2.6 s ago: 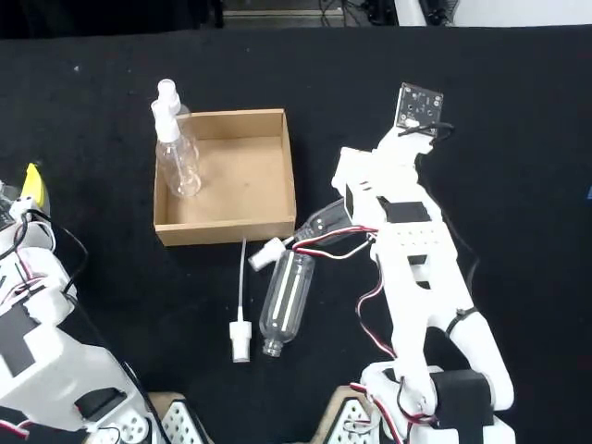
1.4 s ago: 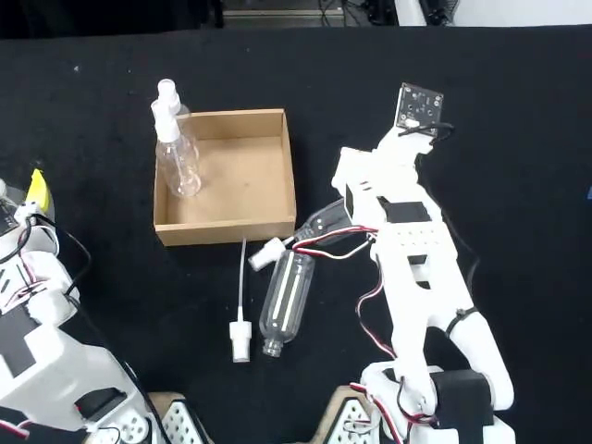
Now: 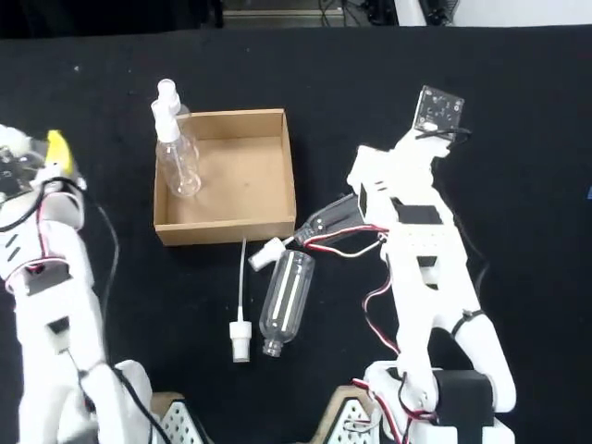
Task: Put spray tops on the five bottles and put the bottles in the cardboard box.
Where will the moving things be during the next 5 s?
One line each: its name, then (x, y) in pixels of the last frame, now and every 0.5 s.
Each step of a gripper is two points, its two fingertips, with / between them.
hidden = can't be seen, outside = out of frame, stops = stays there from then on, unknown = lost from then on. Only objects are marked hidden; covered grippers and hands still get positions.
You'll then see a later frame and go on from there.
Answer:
clear bottle with white spray top: (39, 160) (121, 166) (158, 172) (164, 179) (168, 188) (169, 186) (170, 190) (173, 196) stops
left gripper: (54, 130)/(15, 142) (145, 137)/(94, 148) (184, 148)/(132, 155) (188, 154)/(137, 163) (192, 166)/(144, 173) (194, 168)/(146, 173) (197, 169)/(144, 175) (202, 169)/(140, 178) (201, 186)/(139, 190) (197, 206)/(139, 205) (224, 237)/(177, 243)

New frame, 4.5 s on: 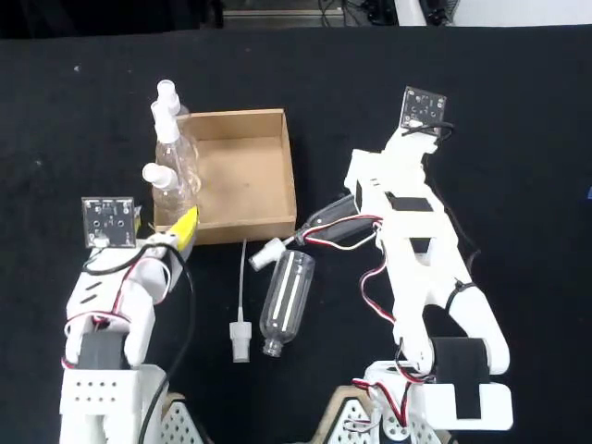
clear plastic bottle: (341, 218) (341, 218) (341, 218) (341, 218) (341, 218) (342, 220) (362, 229) (450, 247) (503, 259) (505, 264) hidden
left gripper: (197, 206)/(139, 205) (224, 237)/(177, 243) (251, 269)/(216, 281) (278, 300)/(254, 319) (277, 310)/(259, 327) stops
right gripper: (365, 190)/(379, 219) (370, 190)/(388, 213) (375, 190)/(397, 208) (379, 190)/(406, 202) (374, 228)/(360, 189) (357, 238)/(346, 197) (369, 248)/(369, 209) (441, 256)/(466, 235) (484, 262)/(525, 252) stops

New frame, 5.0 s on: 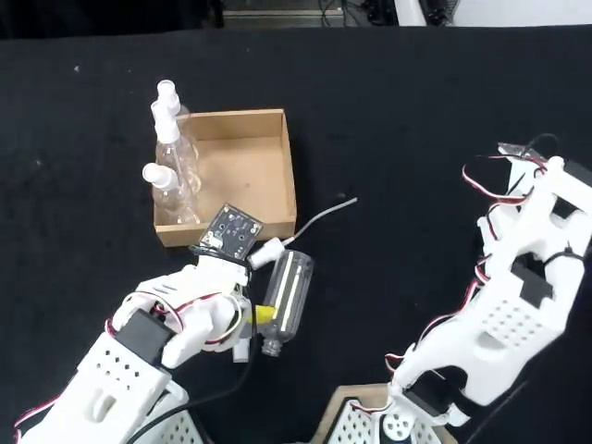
white spray top with tube: (240, 313) (240, 312) (240, 311) (240, 311) (227, 299) (214, 290) (205, 286) (205, 286) (200, 287) (180, 292) (179, 293)
left gripper: (275, 312)/(259, 328) (272, 319)/(255, 337) (269, 327)/(252, 345) (265, 335)/(248, 353) (226, 331)/(211, 345) (183, 313)/(172, 326) (155, 284)/(148, 300) (210, 295)/(200, 313) (177, 296)/(171, 312) (143, 275)/(139, 293) (169, 274)/(165, 295)
right gripper: (483, 263)/(523, 254) (473, 265)/(513, 257) (463, 267)/(504, 259) (453, 269)/(494, 262) stops

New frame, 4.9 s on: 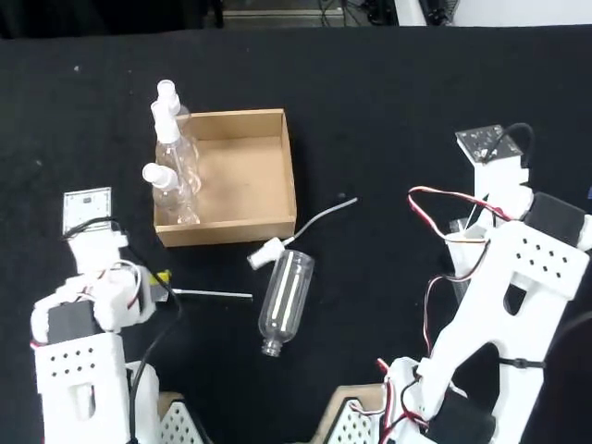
white spray top with tube: (180, 292) (173, 297) (165, 302) (151, 300) (129, 282) (125, 279) (108, 265) (105, 263) (105, 264) (105, 265) (86, 277)
left gripper: (170, 274)/(166, 294) (165, 273)/(159, 298) (160, 272)/(152, 303) (135, 269)/(130, 303) (74, 266)/(79, 295) (115, 274)/(118, 290) (77, 277)/(78, 294) (73, 268)/(73, 290) (77, 256)/(76, 284) (81, 244)/(80, 277) (67, 246)/(65, 280)

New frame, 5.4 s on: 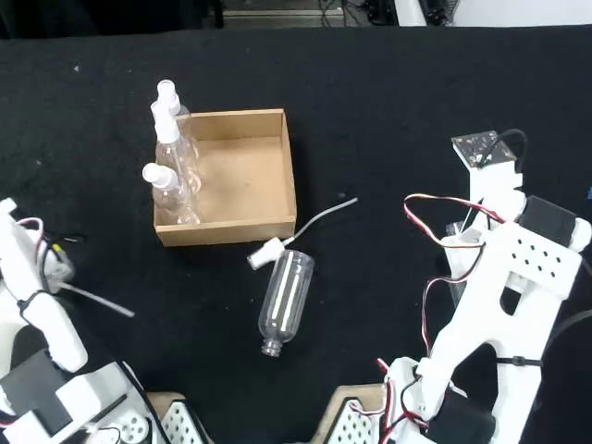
clear plastic bottle: (468, 268) (440, 241) (371, 194) (355, 188) (335, 204) (319, 215) (314, 219) stops
white spray top with tube: (70, 288) (31, 243) (45, 142) (184, 80) (241, 83) (276, 86) (275, 87) (275, 87) (274, 87) (278, 85) (283, 84)
left gripper: (56, 248)/(53, 282) (25, 222)/(20, 254) outside (184, 24)/(144, 24) (256, 48)/(209, 44) (300, 64)/(249, 55) (300, 65)/(249, 54) (299, 66)/(249, 55) (298, 68)/(248, 55) (303, 65)/(253, 51) (308, 62)/(259, 46)
right gripper: (450, 269)/(490, 262) (415, 228)/(461, 222) (341, 174)/(393, 167) (325, 162)/(382, 156) (302, 182)/(356, 170) (285, 197)/(336, 180) (280, 201)/(328, 182) stops

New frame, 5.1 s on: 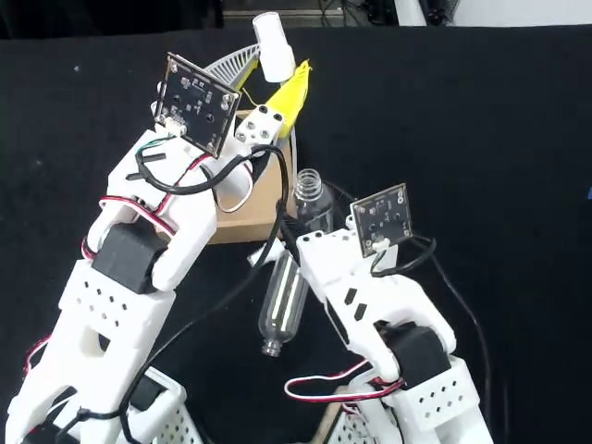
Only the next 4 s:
clear plastic bottle: (314, 219) (314, 221) (314, 221) (314, 222) (314, 222) (314, 222) (314, 222) (314, 222) (311, 201)
white spray top with tube: (284, 83) (288, 83) (292, 85) (294, 86) (299, 100) (308, 123) (311, 153) (311, 188) (313, 169)
left gripper: (309, 61)/(260, 45) (312, 61)/(259, 46) (317, 61)/(264, 47) (319, 61)/(268, 46) (325, 78)/(278, 62) (335, 106)/(292, 87) (322, 125)/(276, 101) (287, 120)/(227, 90) (117, 144)/(63, 148)
right gripper: (280, 201)/(328, 182) (280, 202)/(328, 184) (279, 203)/(327, 184) (279, 203)/(327, 184) (279, 203)/(327, 184) (279, 203)/(327, 184) (279, 203)/(327, 184) (279, 203)/(327, 184) (277, 170)/(331, 154)

